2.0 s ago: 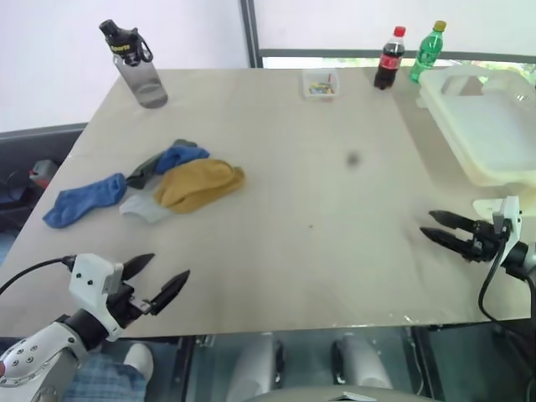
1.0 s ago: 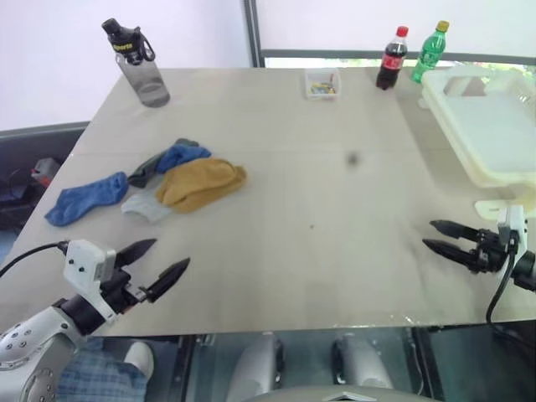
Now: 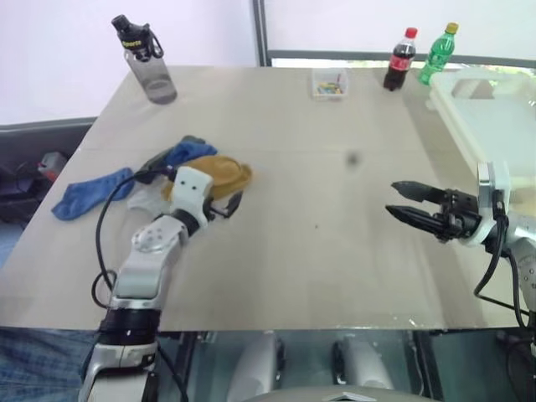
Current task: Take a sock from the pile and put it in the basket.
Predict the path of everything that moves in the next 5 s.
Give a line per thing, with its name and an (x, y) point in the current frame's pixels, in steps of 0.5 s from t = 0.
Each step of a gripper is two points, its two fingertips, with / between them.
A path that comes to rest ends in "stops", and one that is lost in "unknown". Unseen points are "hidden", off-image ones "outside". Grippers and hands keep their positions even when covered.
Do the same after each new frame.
mustard yellow sock: (207, 177) (208, 176) (209, 176) (210, 175) (232, 170) (314, 183) (327, 196) (333, 201) (333, 201) (333, 201) (418, 176)
left gripper: (204, 184)/(243, 191) (205, 179)/(233, 183) (207, 174)/(223, 175) (209, 169)/(215, 168) (255, 159)/(262, 158) (320, 172)/(326, 173) (331, 185)/(342, 191) (332, 189)/(354, 203) (279, 194)/(296, 215) (265, 198)/(281, 222) (268, 195)/(283, 219)
right gripper: (391, 184)/(385, 207) (392, 182)/(386, 205) (393, 181)/(386, 203) (394, 179)/(385, 202) (394, 178)/(386, 199) (399, 177)/(389, 199) (402, 182)/(391, 203) (404, 189)/(392, 209) (378, 201)/(363, 215) (372, 209)/(368, 212) (439, 166)/(435, 171)

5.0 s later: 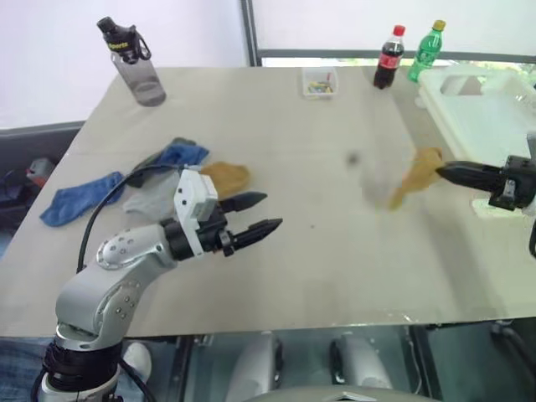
mustard yellow sock: (418, 176) (329, 213) (317, 215) (305, 217) (322, 225) (351, 237) (360, 240) stops
mustard yellow sock: (213, 184) (213, 184) (213, 184) (213, 184) (213, 184) (213, 184) (217, 182) (219, 182) (230, 180) (258, 174) (322, 184)
light grey sock: (166, 193) (166, 193) (166, 193) (166, 193) (166, 193) (166, 193) (170, 190) (171, 189) (182, 188) (209, 185) (227, 186)
left gripper: (268, 195)/(283, 219) (269, 195)/(285, 219) (269, 198)/(286, 222) (270, 201)/(286, 225) (269, 208)/(284, 233) (268, 215)/(283, 240) (249, 197)/(268, 216) (227, 181)/(256, 192) (240, 176)/(264, 184) (281, 172)/(286, 173) (348, 185)/(352, 188)
right gripper: (439, 166)/(435, 171) (343, 198)/(340, 204) (340, 204)/(334, 214) (337, 210)/(327, 224) (357, 218)/(348, 233) (389, 221)/(378, 247) (393, 192)/(382, 224) (391, 173)/(378, 206) (391, 169)/(377, 201) (392, 168)/(376, 199) (396, 169)/(379, 199)

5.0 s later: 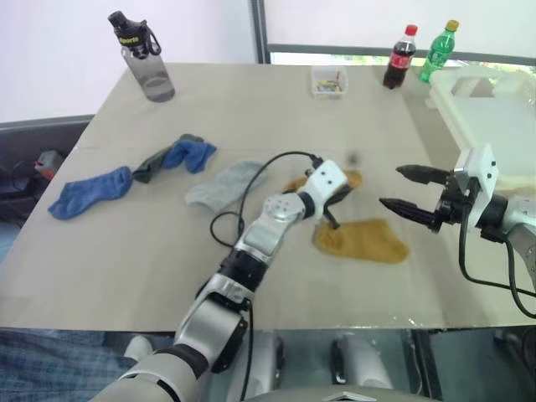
mustard yellow sock: (322, 184) (343, 196) (345, 195) (345, 195) (343, 195) (341, 196) (340, 196) (355, 205) (362, 240) stops
left gripper: (348, 185)/(352, 188) (352, 186)/(375, 201) (294, 183)/(314, 197) (300, 191)/(311, 197) (305, 196)/(308, 199) (305, 197)/(308, 199) (305, 198)/(308, 200) (325, 212)/(327, 216) (323, 243)/(326, 247) (323, 234)/(326, 237) (320, 228)/(330, 235)
right gripper: (396, 169)/(379, 199) (398, 170)/(379, 200) (397, 182)/(374, 199) (389, 193)/(378, 199) (383, 196)/(378, 199) (378, 197)/(373, 200) (376, 197)/(371, 199) (384, 191)/(379, 193) (401, 224)/(397, 227) (407, 231)/(403, 234) (402, 230)/(395, 238)

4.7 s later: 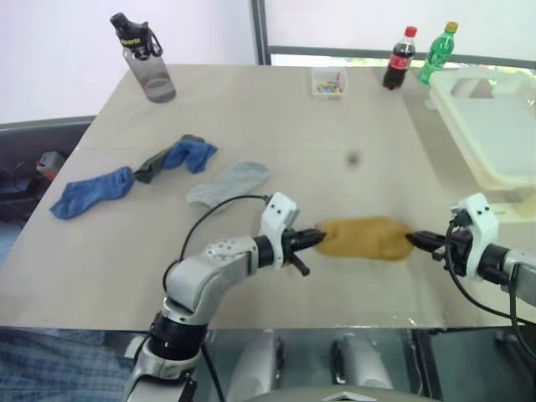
mustard yellow sock: (361, 240) (361, 240) (361, 240) (362, 241) (368, 241) (378, 240) (383, 238) stops
mustard yellow sock: (365, 238) (365, 239) (364, 240) (363, 240) (367, 238) (375, 234) (381, 233) (385, 233) (386, 236) stops
left gripper: (323, 231)/(327, 234) (319, 227)/(332, 236) (314, 222)/(338, 237) (326, 224)/(337, 231) (350, 225)/(353, 229) (377, 224)/(379, 229) (385, 224)/(388, 228) (394, 227)/(398, 231) (401, 230)/(404, 235) (390, 233)/(398, 241) (360, 229)/(377, 248)
right gripper: (409, 233)/(405, 235) (398, 229)/(387, 239) (388, 224)/(369, 243) (387, 226)/(367, 244) (387, 227)/(367, 246) (388, 228)/(368, 249) (392, 218)/(377, 243) (409, 206)/(393, 230) (422, 201)/(399, 220) (410, 211)/(385, 229) (410, 227)/(384, 240)

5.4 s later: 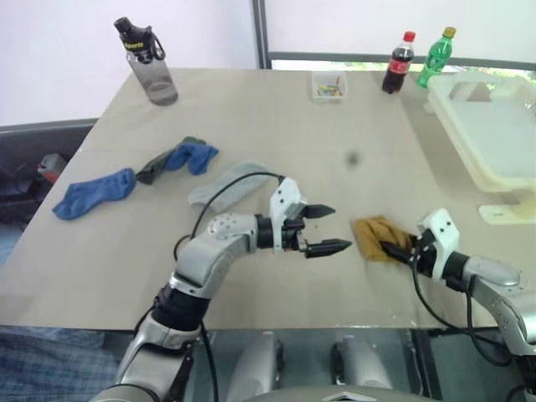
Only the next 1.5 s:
mustard yellow sock: (384, 240) (393, 216) (452, 134) (513, 142)
mustard yellow sock: (384, 238) (393, 214) (452, 132) (513, 140)
left gripper: (336, 210)/(352, 243) (331, 204)/(347, 238) (325, 159)/(348, 192) (319, 143)/(345, 176)
right gripper: (404, 235)/(379, 243) (400, 214)/(390, 217) (455, 128)/(448, 131) (510, 124)/(507, 128)

